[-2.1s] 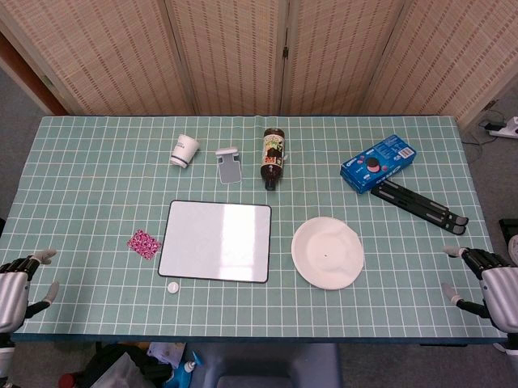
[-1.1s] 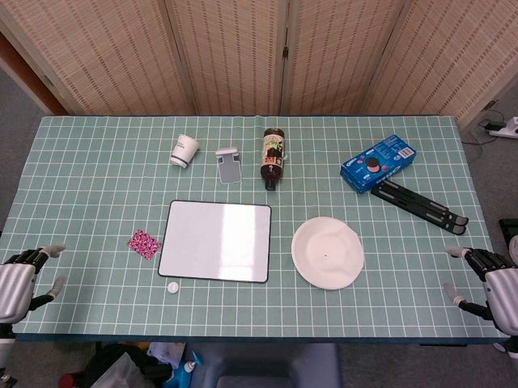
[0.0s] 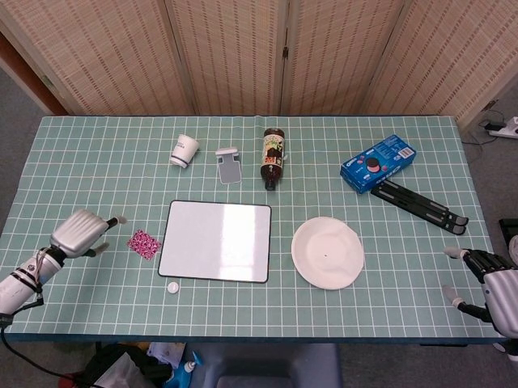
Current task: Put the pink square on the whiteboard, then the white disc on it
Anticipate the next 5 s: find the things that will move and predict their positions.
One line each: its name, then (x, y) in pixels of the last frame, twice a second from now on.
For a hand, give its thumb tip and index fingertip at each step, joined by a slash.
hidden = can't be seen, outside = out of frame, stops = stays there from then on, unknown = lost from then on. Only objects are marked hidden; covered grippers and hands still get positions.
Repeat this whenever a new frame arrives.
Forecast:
pink patterned card: (144, 244) (144, 244) (144, 244) (144, 244) (144, 246) (144, 246) (145, 247) (143, 248) (151, 239) (182, 245) (198, 243)
left hand: (107, 245)/(125, 221) (117, 251)/(134, 228) (128, 252)/(143, 231) (133, 252)/(149, 232) (134, 255)/(150, 234) (134, 255)/(151, 235) (135, 255)/(151, 237) (135, 255)/(151, 238) (142, 246)/(156, 228) (172, 251)/(188, 233) (176, 251)/(194, 230)

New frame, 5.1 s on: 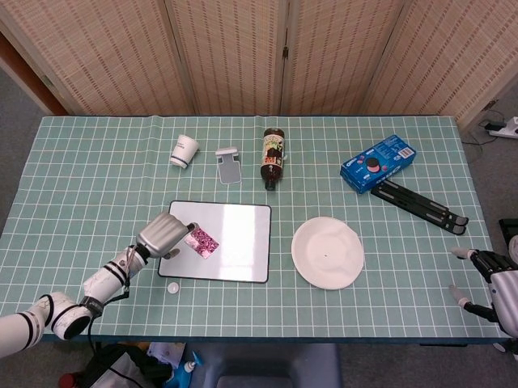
small white disc: (172, 287) (172, 287) (172, 287) (172, 287) (172, 287) (172, 287) (172, 288) (172, 288) (171, 285) (181, 262) (192, 252)
left hand: (177, 251)/(195, 230) (164, 268)/(180, 252) (160, 292)/(180, 277) (163, 296)/(180, 282) (167, 293)/(184, 280) (166, 293)/(182, 280) (165, 293)/(180, 280) (165, 292)/(180, 280) (164, 289)/(179, 276) (176, 267)/(186, 254) (188, 256)/(197, 243)

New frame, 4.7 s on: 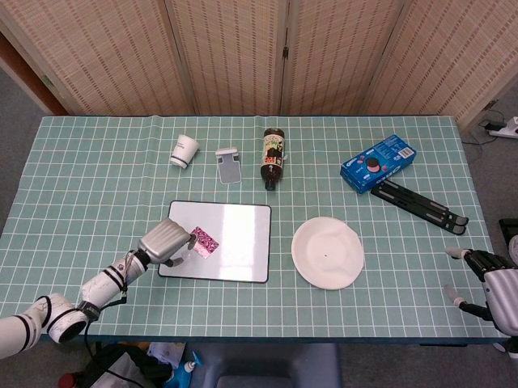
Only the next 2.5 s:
small white disc: (185, 255) (197, 250) (203, 243) stops
left hand: (181, 259)/(190, 247) (192, 254)/(201, 241) (198, 248)/(207, 236) (196, 242)/(209, 221) (165, 235)/(176, 206) (136, 231)/(142, 197)

